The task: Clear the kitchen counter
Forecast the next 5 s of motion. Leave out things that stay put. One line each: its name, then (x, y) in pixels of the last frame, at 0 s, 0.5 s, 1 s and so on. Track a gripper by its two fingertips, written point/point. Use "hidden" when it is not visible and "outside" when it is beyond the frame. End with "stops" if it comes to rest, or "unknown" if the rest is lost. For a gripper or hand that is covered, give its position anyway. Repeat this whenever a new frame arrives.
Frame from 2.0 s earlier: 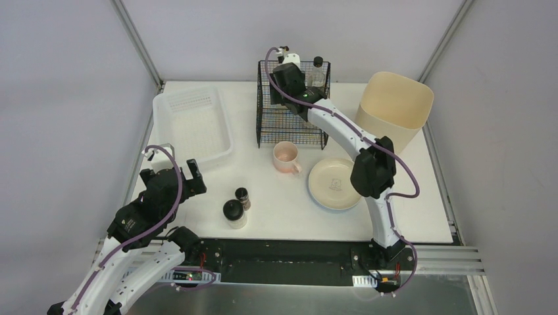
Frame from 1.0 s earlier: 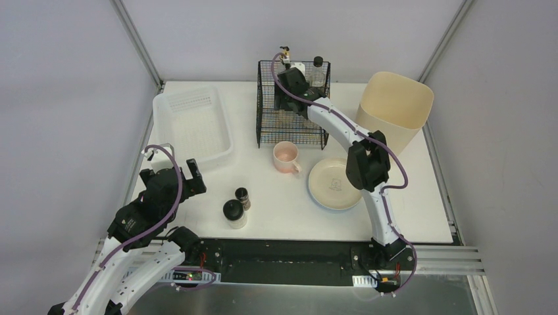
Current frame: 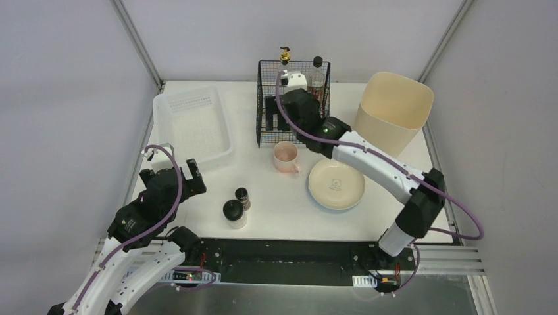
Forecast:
black-lidded jar of white powder: (235, 214) (235, 214) hidden hidden hidden hidden hidden hidden hidden (303, 126) (303, 121)
left gripper: (146, 171)/(191, 160) (144, 171)/(189, 160) (143, 171)/(188, 160) (142, 171)/(187, 160) (128, 184)/(170, 168) stops
right gripper: (269, 129)/(299, 129) (251, 198)/(279, 180) (237, 231)/(264, 195) (222, 232)/(251, 200) (216, 223)/(248, 202) (222, 219)/(244, 204) (233, 223)/(253, 205) (245, 231)/(266, 206) (274, 181)/(300, 170) (294, 129)/(315, 126) (293, 120)/(315, 119)

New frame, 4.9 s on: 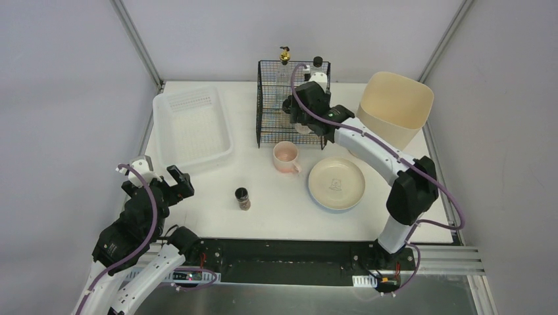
right gripper: (293, 121)/(315, 120) (296, 120)/(317, 120) (300, 127)/(321, 125) (301, 129)/(324, 126) (301, 127)/(334, 122) (290, 152)/(324, 146) (265, 197)/(294, 175) (242, 212)/(265, 178) (234, 211)/(255, 183) (237, 206)/(251, 189) (238, 202)/(249, 192)

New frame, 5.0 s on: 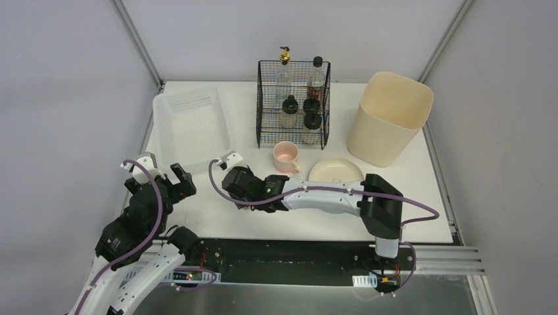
small spice shaker: (243, 198) hidden hidden (280, 117) (284, 119) (285, 124) stops
left gripper: (130, 179)/(174, 164) (130, 179)/(174, 164) (130, 179)/(174, 164) (130, 179)/(174, 164) (130, 179)/(174, 164) (130, 179)/(174, 164) (130, 179)/(175, 163) (133, 176)/(179, 162) (148, 165)/(193, 154) (173, 139)/(217, 131) (201, 120)/(237, 120)
right gripper: (238, 202)/(249, 191) (252, 177)/(265, 168) (266, 144)/(279, 140) (274, 121)/(287, 119) (277, 122)/(291, 121) (278, 125)/(293, 125) (275, 126)/(298, 127) (275, 141)/(304, 139) (287, 190)/(316, 180) (294, 218)/(318, 201) (300, 224)/(322, 209)

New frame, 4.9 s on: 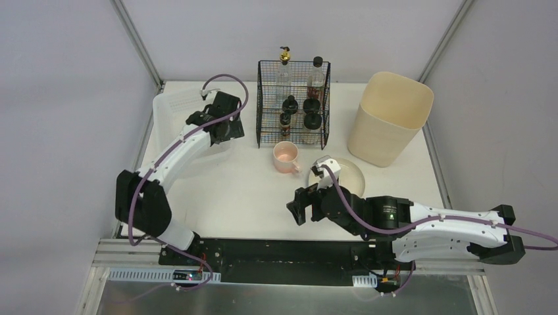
translucent white plastic tub: (193, 128) (193, 128) (185, 131) (183, 143) (201, 149) (211, 151) (216, 151) stops
left gripper: (199, 117)/(237, 117) (214, 142)/(240, 136) (216, 149)/(223, 148) (215, 164)/(220, 163) (230, 175)/(236, 175) (238, 181)/(251, 181) (235, 176)/(261, 175) (223, 160)/(256, 155) (211, 151)/(249, 146) (208, 153)/(248, 149) (204, 153)/(245, 150)
right gripper: (299, 224)/(322, 209) (304, 226)/(326, 212) (306, 226)/(327, 212) (309, 225)/(330, 213) (318, 214)/(342, 206) (328, 197)/(351, 196) (341, 189)/(357, 194) (345, 193)/(357, 198) (347, 199)/(354, 199) (350, 198)/(355, 196) (359, 198)/(363, 195)

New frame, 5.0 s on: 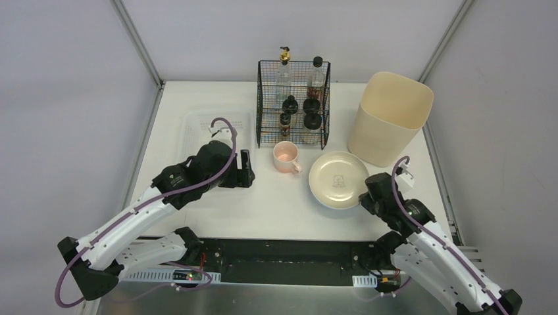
cream plate: (338, 180) (317, 168) (271, 148) (218, 137) (212, 138) (214, 133) (215, 134) (215, 131) (216, 131) (219, 137) (219, 141)
left gripper: (204, 153)/(245, 150) (185, 154)/(227, 152) (169, 170)/(207, 164) (172, 190)/(201, 179) stops
right gripper: (360, 198)/(364, 195) (343, 181)/(346, 177) (300, 155)/(303, 152) (247, 142)/(249, 138) (236, 143)/(238, 139) (234, 142)/(237, 137) (233, 143)/(236, 139) (230, 141)/(233, 139) (226, 140)/(234, 146) (223, 142)/(234, 150) (227, 145)/(240, 154)

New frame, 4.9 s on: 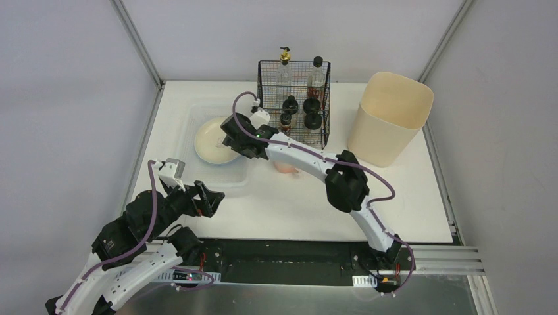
pink mug: (286, 157) (286, 157) (286, 157) (286, 157) (286, 157) (286, 157) (286, 157) (286, 161) (278, 153) (238, 145) (217, 160)
left gripper: (172, 194)/(198, 181) (175, 191)/(202, 179) (197, 169)/(231, 165) (231, 143)/(262, 142) (254, 145)/(281, 140) (260, 159)/(282, 154) (268, 160)/(280, 156) (272, 161)/(278, 158) (262, 154)/(268, 151) (224, 148)/(230, 145) (204, 160)/(210, 156)
right gripper: (224, 144)/(237, 153) (250, 157)/(265, 159) (292, 182)/(309, 181) (317, 195)/(332, 198) (326, 199)/(343, 205) (331, 201)/(349, 210) (332, 203)/(350, 213) (332, 205)/(350, 215) stops

